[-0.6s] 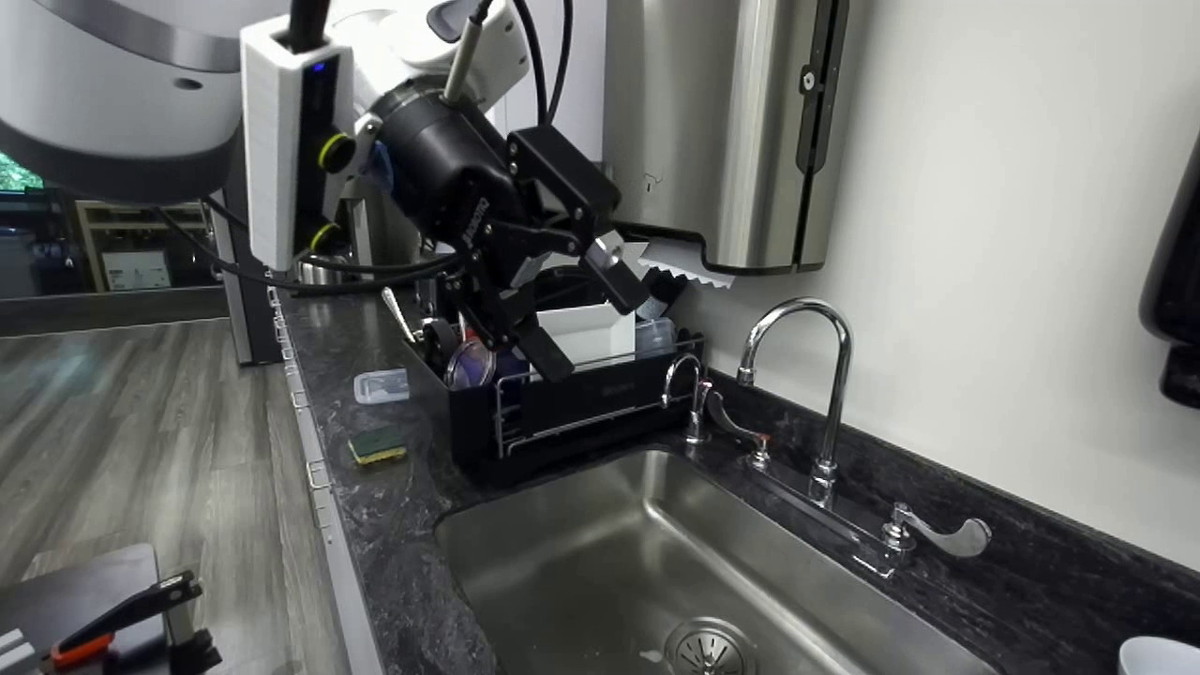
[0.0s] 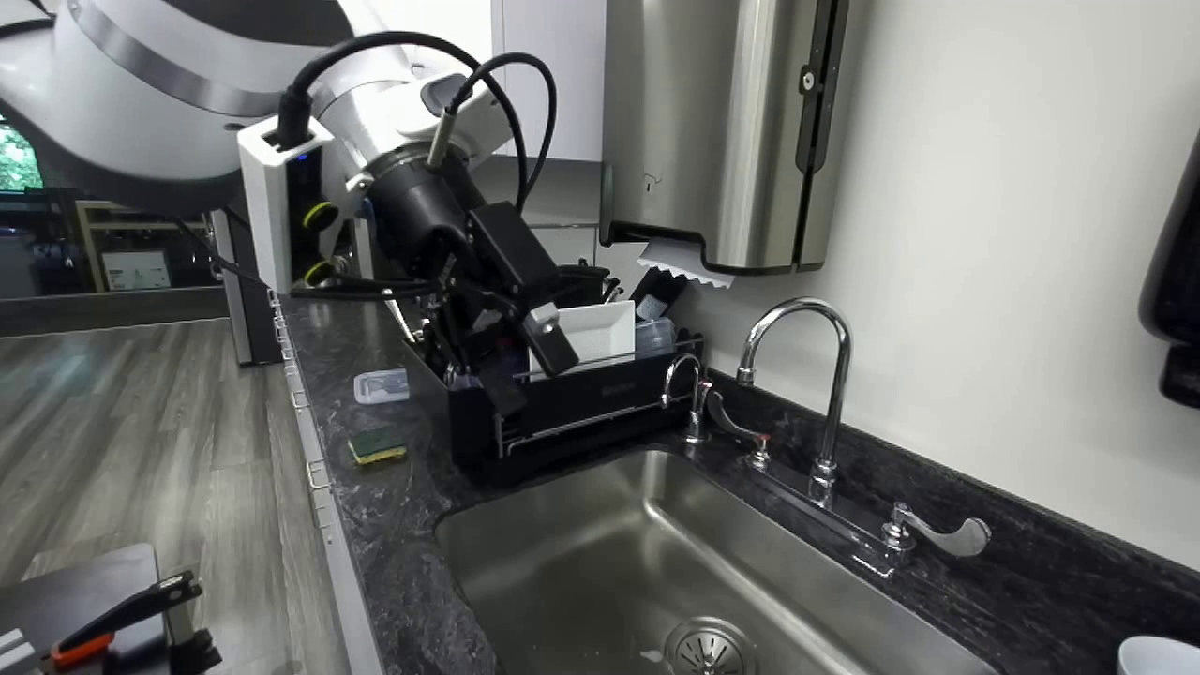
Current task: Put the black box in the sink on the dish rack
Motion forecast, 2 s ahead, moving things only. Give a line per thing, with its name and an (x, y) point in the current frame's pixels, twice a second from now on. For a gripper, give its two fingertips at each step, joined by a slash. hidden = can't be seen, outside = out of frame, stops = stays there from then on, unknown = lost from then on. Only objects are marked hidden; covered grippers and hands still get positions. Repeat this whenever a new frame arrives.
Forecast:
gripper: (565, 368)/(518, 406) (473, 329)/(449, 369) (402, 290)/(384, 318) (375, 236)/(365, 258) (365, 178)/(354, 199)

